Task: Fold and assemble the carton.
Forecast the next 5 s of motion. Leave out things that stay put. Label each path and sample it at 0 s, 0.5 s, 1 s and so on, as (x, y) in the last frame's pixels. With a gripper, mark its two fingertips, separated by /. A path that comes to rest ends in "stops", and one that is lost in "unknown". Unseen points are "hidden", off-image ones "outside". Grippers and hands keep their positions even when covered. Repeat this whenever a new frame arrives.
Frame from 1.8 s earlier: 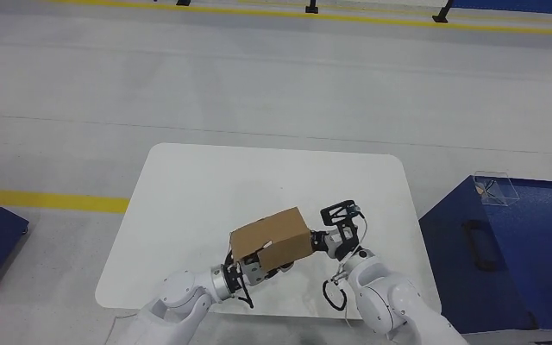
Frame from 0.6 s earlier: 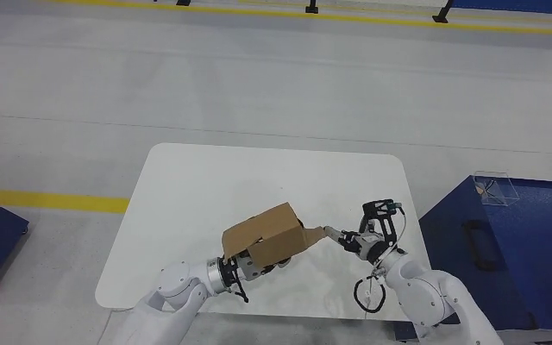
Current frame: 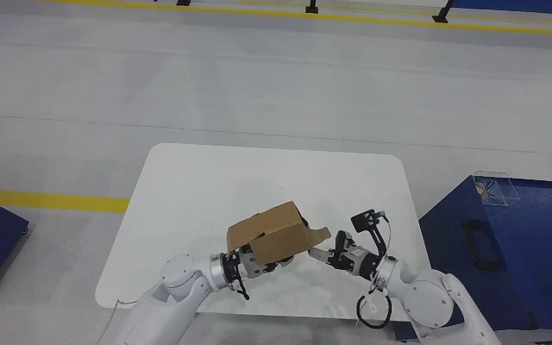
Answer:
brown cardboard carton: (271, 234) (277, 241) (279, 244) (279, 244) (279, 243) (278, 244) (277, 245) (278, 248) (278, 248) (281, 249) (293, 254)
robot's left gripper: (295, 246)/(295, 245) (301, 254)/(301, 254) (305, 258)/(305, 257) (305, 259)/(305, 258) (303, 257)/(303, 257) (302, 258)/(302, 257) (303, 260)/(302, 259) (303, 263)/(303, 262) (303, 262)/(303, 261) (303, 262)/(303, 261) (321, 265)/(321, 265)
robot's right gripper: (309, 252)/(337, 238) (319, 242)/(346, 230) (317, 237)/(345, 224) (315, 233)/(344, 219) (312, 234)/(341, 221) (309, 235)/(338, 222) (319, 239)/(346, 230) (309, 240)/(336, 230) (348, 214)/(373, 216) (406, 205)/(435, 218) (406, 205)/(435, 218)

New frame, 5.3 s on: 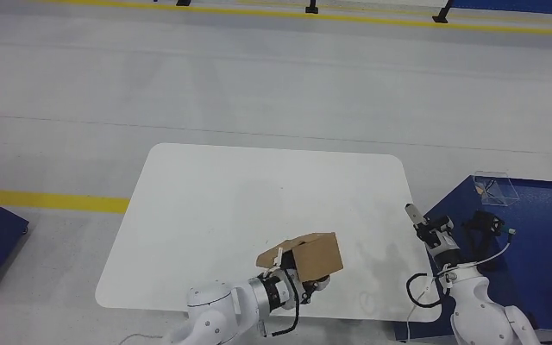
brown cardboard carton: (305, 257) (283, 258) (276, 260) (278, 258) (279, 256) (279, 256) (279, 256) (277, 256) stops
robot's left gripper: (326, 272)/(326, 271) (299, 265)/(299, 265) (300, 270)/(290, 261) (335, 296)/(307, 241) (310, 297)/(299, 242) (307, 295)/(299, 241) (252, 305)/(277, 261) (255, 300)/(280, 258) (253, 297)/(274, 251) (244, 303)/(268, 260) (246, 302)/(269, 259)
robot's right gripper: (406, 205)/(435, 218) (406, 205)/(435, 218) (406, 205)/(435, 218) (406, 205)/(435, 218) (406, 205)/(435, 218) (401, 204)/(432, 218) (314, 228)/(357, 218) (287, 248)/(328, 231) (287, 241)/(329, 229) (279, 252)/(321, 236) (278, 248)/(320, 234)

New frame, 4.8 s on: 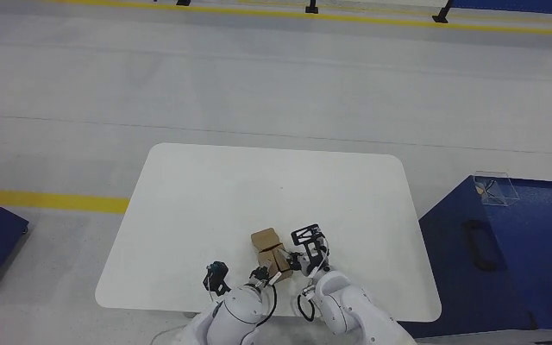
robot's left gripper: (245, 302)/(269, 259) (250, 302)/(274, 258) (252, 292)/(271, 247) (251, 280)/(265, 236) (251, 280)/(265, 236) (251, 280)/(265, 236) (252, 257)/(254, 221) (237, 250)/(243, 216) (241, 245)/(249, 220) (257, 233)/(257, 233) (253, 239)/(253, 239)
robot's right gripper: (277, 251)/(319, 236) (280, 240)/(323, 228) (290, 227)/(332, 224) (301, 271)/(339, 248) (288, 266)/(327, 246) (295, 237)/(338, 226) (313, 227)/(356, 224) (313, 227)/(356, 224) (313, 227)/(356, 224) (313, 227)/(356, 224) (321, 216)/(365, 212)

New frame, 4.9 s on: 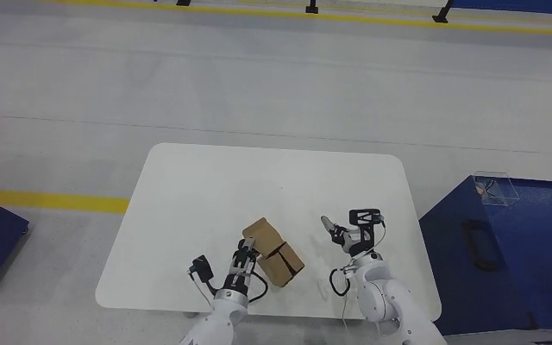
brown cardboard carton: (274, 254) (274, 254) (276, 262) (275, 267) (275, 265) stops
robot's left gripper: (251, 238)/(251, 237) (253, 239)/(253, 239) (251, 265)/(251, 265) (250, 267)/(250, 267) (259, 277)/(240, 263) (257, 272)/(242, 257) (257, 267)/(257, 257) (258, 279)/(271, 260) (252, 275)/(264, 255) (252, 272)/(258, 256) (255, 265)/(252, 260)
robot's right gripper: (320, 218)/(364, 215) (321, 216)/(365, 213) (330, 218)/(371, 214) stops

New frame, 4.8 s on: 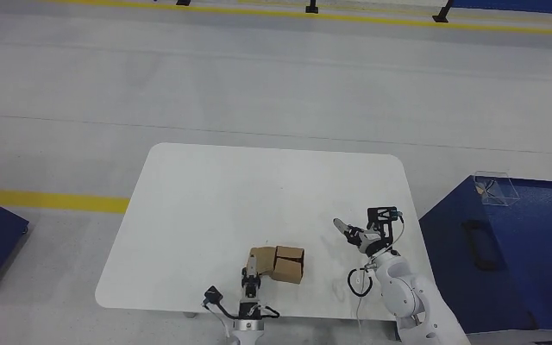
brown cardboard carton: (279, 264) (278, 263) (278, 263) (278, 262) (278, 262) (279, 261) (280, 258) (278, 254) (283, 254) (293, 261) (300, 265)
robot's left gripper: (252, 267)/(251, 257) (260, 262)/(258, 262) (264, 263)/(264, 266) (251, 273)/(260, 268) (250, 266)/(262, 250) (250, 258)/(258, 246) (250, 248)/(247, 242) (255, 246)/(246, 245) (256, 242)/(243, 243) (273, 250)/(262, 254) (283, 253)/(285, 257)

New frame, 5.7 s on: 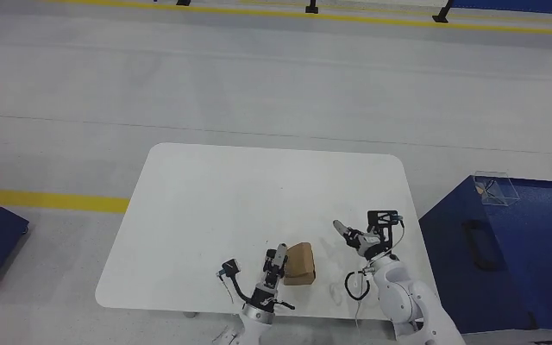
robot's left gripper: (279, 250)/(284, 246) (268, 258)/(293, 247) (258, 265)/(288, 248) (269, 275)/(300, 259) (275, 274)/(302, 256) (284, 267)/(303, 253) (288, 268)/(306, 254) stops
robot's right gripper: (333, 222)/(373, 221) (331, 231)/(372, 231) (328, 235)/(368, 234) (322, 243)/(362, 241) (317, 246)/(357, 244) (319, 241)/(360, 240) (318, 241)/(360, 240) (314, 245)/(356, 242) (315, 244)/(357, 242) (323, 238)/(365, 239) (314, 249)/(356, 245)

